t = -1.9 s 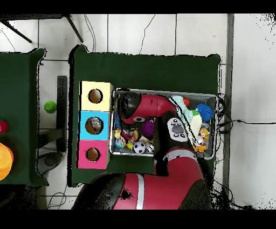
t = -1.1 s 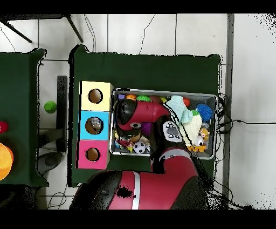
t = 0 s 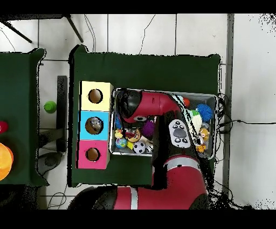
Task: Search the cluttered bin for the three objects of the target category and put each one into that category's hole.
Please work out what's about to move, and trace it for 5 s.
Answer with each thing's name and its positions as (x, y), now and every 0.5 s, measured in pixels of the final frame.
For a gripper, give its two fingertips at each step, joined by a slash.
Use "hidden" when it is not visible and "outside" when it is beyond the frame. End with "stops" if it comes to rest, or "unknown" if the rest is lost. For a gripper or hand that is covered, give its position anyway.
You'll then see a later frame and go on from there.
gripper: (131, 135)/(131, 135) (142, 130)/(142, 129) (145, 128)/(145, 127) (144, 121)/(144, 121) (145, 113)/(145, 113) (145, 118)/(148, 109) (143, 117)/(145, 109) (142, 115)/(144, 107) (150, 114)/(152, 106) (162, 114)/(165, 105) (178, 115)/(181, 106)

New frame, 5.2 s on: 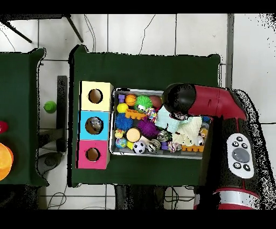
gripper: (178, 115)/(181, 106) (180, 112)/(183, 103) (184, 107)/(187, 98) (191, 110)/(193, 102) (188, 116)/(190, 108) (198, 119)/(202, 110) (221, 122)/(227, 113) (216, 127)/(221, 119) (194, 125)/(199, 117) (188, 124)/(192, 116) (188, 127)/(191, 118)

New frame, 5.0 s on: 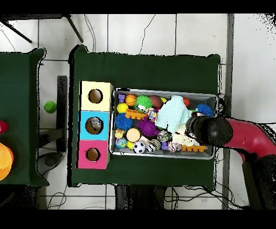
light blue cloth: (174, 114) (174, 114) (174, 114) (174, 114) (174, 114) (173, 113) (169, 109) (162, 107) (159, 106) stops
cream cloth: (188, 130) (188, 130) (188, 130) (188, 130) (187, 130) (185, 130) (176, 128) (167, 125) (162, 124) stops
gripper: (189, 127)/(192, 119) (188, 131)/(191, 123) (183, 135)/(185, 127) (183, 136)/(184, 129) (184, 133)/(184, 133) (182, 130)/(182, 130) (173, 124)/(173, 124) (162, 120)/(162, 120) (155, 123)/(158, 115) (153, 124)/(155, 115) (160, 124)/(162, 115)

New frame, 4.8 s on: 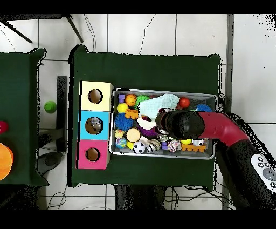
gripper: (157, 124)/(159, 116) (167, 126)/(169, 117) (182, 128)/(185, 119) (194, 128)/(197, 119) (197, 130)/(199, 122) (199, 131)/(200, 123) (198, 131)/(200, 122) (199, 127)/(201, 119) (200, 128)/(201, 120) (196, 130)/(197, 123) (198, 130)/(199, 122)

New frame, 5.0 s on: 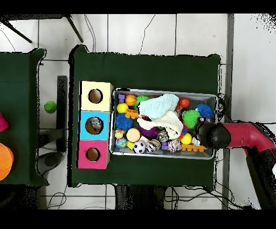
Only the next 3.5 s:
gripper: (198, 129)/(199, 122) (203, 127)/(204, 119) (206, 125)/(207, 117) (206, 125)/(207, 117) (206, 125)/(207, 117) (202, 125)/(203, 117) (198, 124)/(199, 116) (198, 122)/(199, 115)

